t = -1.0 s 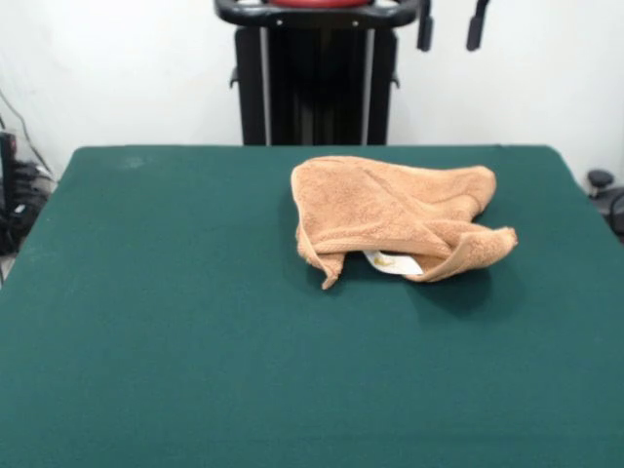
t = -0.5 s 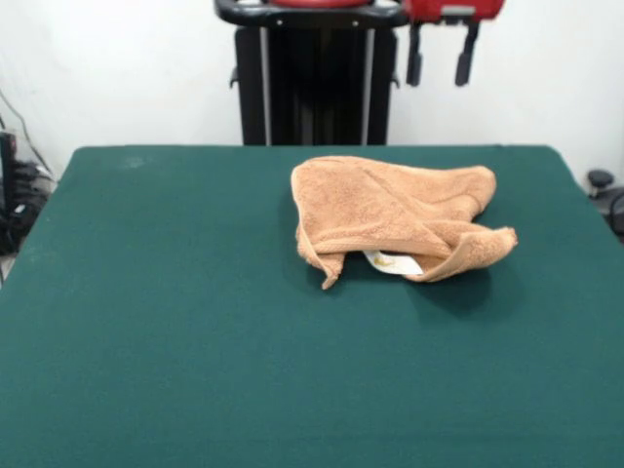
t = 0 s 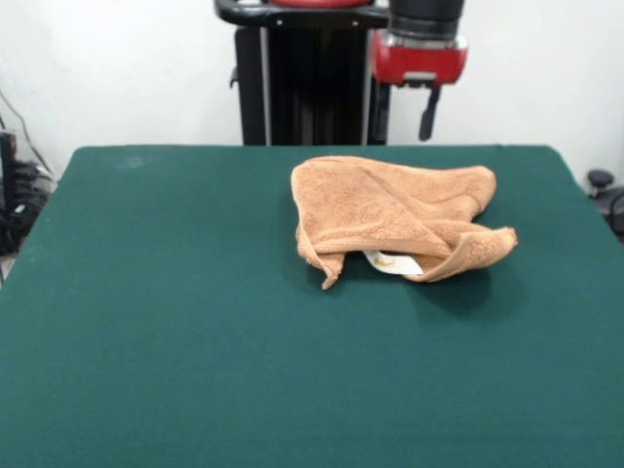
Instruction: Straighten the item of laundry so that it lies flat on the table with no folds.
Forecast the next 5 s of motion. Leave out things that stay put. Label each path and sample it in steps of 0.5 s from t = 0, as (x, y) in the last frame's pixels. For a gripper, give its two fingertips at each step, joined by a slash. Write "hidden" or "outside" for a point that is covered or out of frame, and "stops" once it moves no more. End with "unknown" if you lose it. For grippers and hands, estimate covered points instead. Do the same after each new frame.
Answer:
gripper: (420, 137)/(387, 136) (374, 144)/(343, 141) (346, 156)/(316, 152) (349, 171)/(320, 168) (349, 179)/(321, 176) (348, 180)/(321, 177) stops

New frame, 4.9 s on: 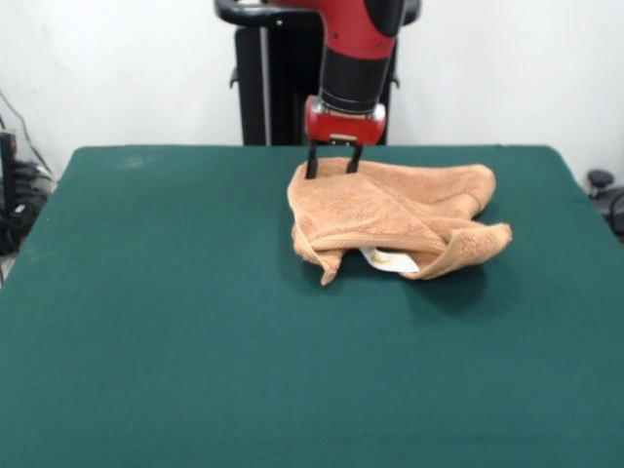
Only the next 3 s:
gripper: (344, 181)/(317, 178) (335, 181)/(326, 179) (331, 180)/(331, 180) (328, 179)/(328, 179) (333, 180)/(310, 177) (327, 181)/(299, 176) (324, 186)/(296, 182)

